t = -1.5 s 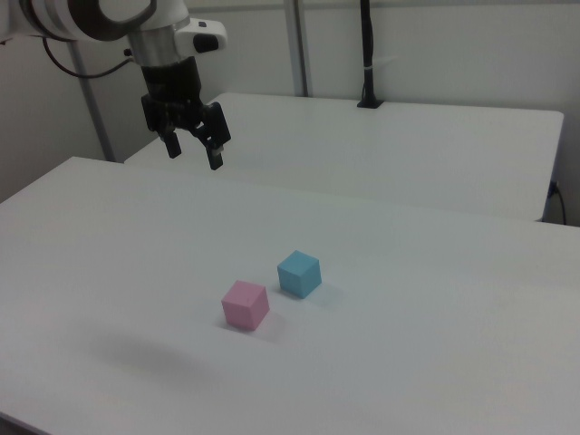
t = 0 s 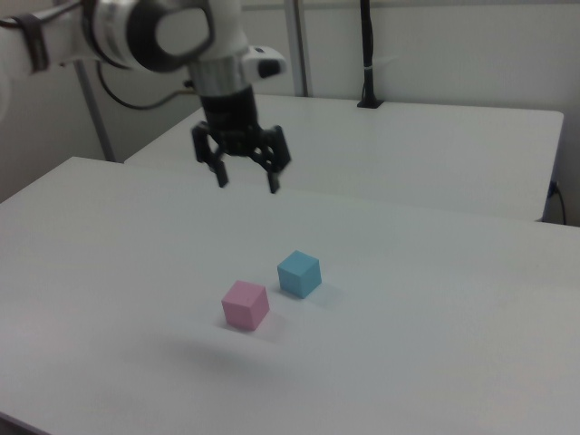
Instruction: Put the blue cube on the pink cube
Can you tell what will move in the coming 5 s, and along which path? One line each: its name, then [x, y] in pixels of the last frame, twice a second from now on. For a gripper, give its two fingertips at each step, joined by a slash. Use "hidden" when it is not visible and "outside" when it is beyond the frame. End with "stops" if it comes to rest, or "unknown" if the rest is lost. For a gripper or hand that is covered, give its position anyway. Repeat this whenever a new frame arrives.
blue cube: [299, 275] [299, 275] [299, 275] [286, 267] [269, 256] [252, 252] [239, 270] [235, 279] stops
gripper: [275, 190]/[228, 185] [317, 235]/[278, 227] [320, 260]/[289, 247] [315, 275]/[284, 265] [305, 257]/[287, 250] [256, 250]/[235, 244] [243, 271]/[221, 267] [247, 273]/[221, 268] [252, 267]/[219, 261] [218, 195]/[185, 186] [209, 174]/[172, 165]

